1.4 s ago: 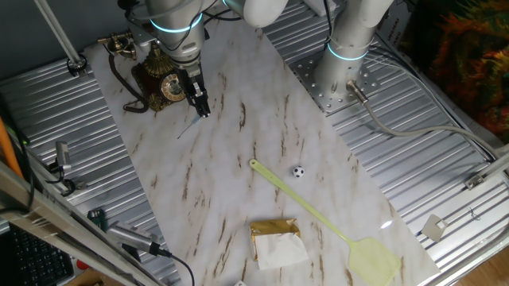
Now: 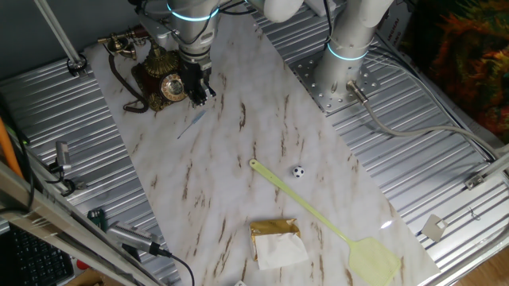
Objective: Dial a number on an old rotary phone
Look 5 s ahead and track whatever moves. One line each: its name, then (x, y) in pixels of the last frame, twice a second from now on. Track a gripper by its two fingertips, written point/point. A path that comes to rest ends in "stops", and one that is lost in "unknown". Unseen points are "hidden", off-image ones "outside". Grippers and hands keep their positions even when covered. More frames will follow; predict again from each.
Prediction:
gripper: (198, 109)/(196, 107) (197, 108)/(197, 108) (197, 107)/(197, 107) (198, 107)/(198, 107) (198, 107)/(198, 107) (204, 107)/(204, 107) (206, 106)/(206, 106) (210, 107)/(210, 107) (210, 110)/(210, 110) (209, 108)/(209, 108) (206, 109)/(206, 109)

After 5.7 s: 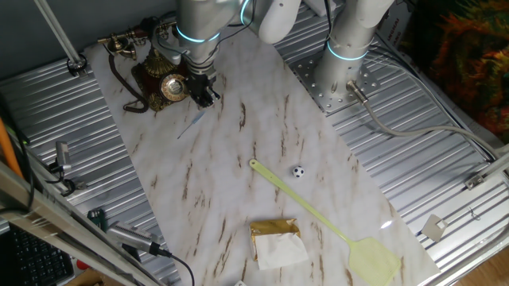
gripper: (201, 111)/(201, 111) (201, 111)/(201, 111) (202, 111)/(202, 111) (202, 111)/(202, 111) (202, 113)/(202, 113) (202, 112)/(202, 112) (201, 114)/(201, 114) (198, 114)/(198, 114) (195, 117)/(195, 117) stops

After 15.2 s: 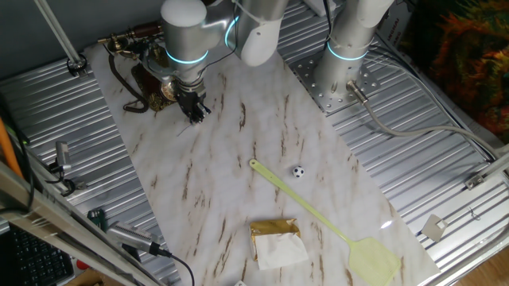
small blue-handled screwdriver: (192, 123) (192, 124) (190, 121) (189, 118) (188, 115) (188, 112) (186, 114) (186, 111) (187, 108) (190, 102) (191, 100)
gripper: (194, 125)/(193, 124) (195, 127)/(194, 126) (193, 122)/(192, 121) (191, 121)/(190, 119) (192, 117)/(190, 116) (192, 110)/(190, 109) (191, 111)/(190, 109) (191, 107)/(190, 106) (197, 99)/(195, 97) (204, 88)/(202, 86) (204, 83)/(203, 81)

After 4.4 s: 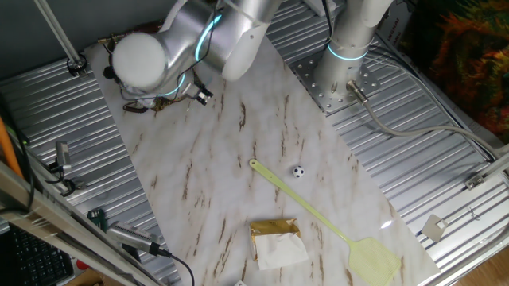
gripper: (203, 91)/(201, 89) (205, 83)/(203, 81) (205, 80)/(203, 79) (204, 79)/(202, 78) (205, 78)/(203, 77) (203, 76)/(201, 74) (201, 75)/(199, 74) (200, 74)/(198, 72) (199, 72)/(197, 71) (198, 68)/(196, 67) (197, 66)/(195, 65)

